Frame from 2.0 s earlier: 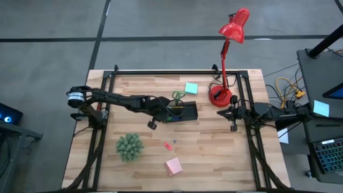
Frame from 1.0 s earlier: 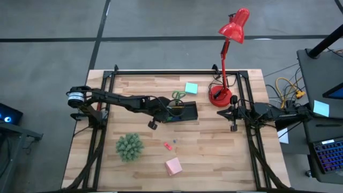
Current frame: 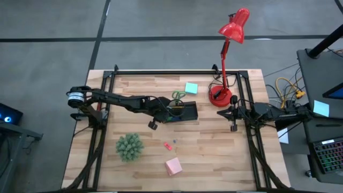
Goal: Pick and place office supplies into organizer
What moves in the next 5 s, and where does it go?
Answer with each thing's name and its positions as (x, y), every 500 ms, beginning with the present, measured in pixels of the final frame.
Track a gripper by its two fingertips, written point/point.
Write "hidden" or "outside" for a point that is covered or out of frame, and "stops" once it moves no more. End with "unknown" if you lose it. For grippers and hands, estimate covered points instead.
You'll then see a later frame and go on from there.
robot's left gripper: (169, 115)/(168, 117) (169, 115)/(168, 117) (169, 115)/(168, 117) (170, 114)/(168, 118) (170, 114)/(168, 119) (172, 119)/(169, 123) (171, 125)/(169, 130) (169, 135)/(166, 140) (170, 140)/(168, 145) (169, 143)/(166, 148) (170, 143)/(167, 147)

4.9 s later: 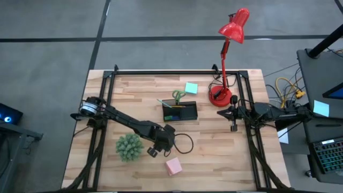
robot's left gripper: (169, 143)/(166, 147) (171, 143)/(168, 148) (169, 143)/(166, 147) (169, 144)/(166, 148) (169, 144)/(167, 147) (168, 145)/(167, 146) (168, 145)/(168, 146) (169, 145)/(168, 146) (169, 144)/(168, 144) (170, 136)/(170, 137) (172, 124)/(171, 125)

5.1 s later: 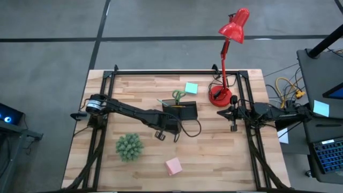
robot's left gripper: (172, 122)/(171, 123) (171, 115)/(171, 116) (169, 114)/(169, 114) (170, 115)/(170, 115) (170, 115)/(170, 116) (170, 114)/(170, 115) stops

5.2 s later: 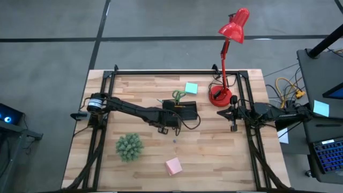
robot's left gripper: (172, 113)/(171, 116) (174, 114)/(173, 118) (177, 124)/(178, 128) (175, 125)/(175, 129) (172, 136)/(170, 140) (169, 147)/(167, 150) (169, 155)/(167, 158) (169, 162)/(166, 165) (170, 165)/(167, 168) (171, 165)/(168, 168) (171, 169)/(168, 171)

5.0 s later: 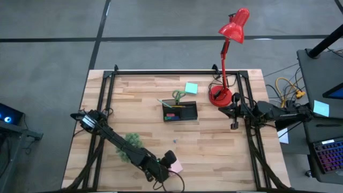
pink sticky note pad: (174, 166) (174, 166) (175, 166) (176, 165) (176, 165) (177, 164) (178, 163) (180, 162) (180, 162) (180, 162) (182, 159)
robot's left gripper: (171, 169)/(168, 171) (171, 167)/(168, 169) (171, 166)/(169, 168) (173, 166)/(170, 168) (174, 166)/(171, 169) (175, 166)/(172, 168) (175, 165)/(172, 167) (175, 164)/(172, 167) (174, 165)/(174, 165) (176, 165)/(176, 165) (179, 161)/(179, 161)

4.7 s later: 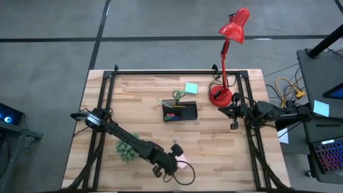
pink sticky note pad: (180, 161) (183, 158) (186, 150) (189, 141) (191, 129) (191, 119) (191, 113) (190, 110) stops
robot's left gripper: (177, 164)/(177, 164) (179, 161)/(179, 161) (181, 155)/(181, 155) (186, 146)/(186, 146) (188, 134)/(188, 134) (190, 124)/(190, 124) (190, 115)/(190, 115) (190, 112)/(190, 112) stops

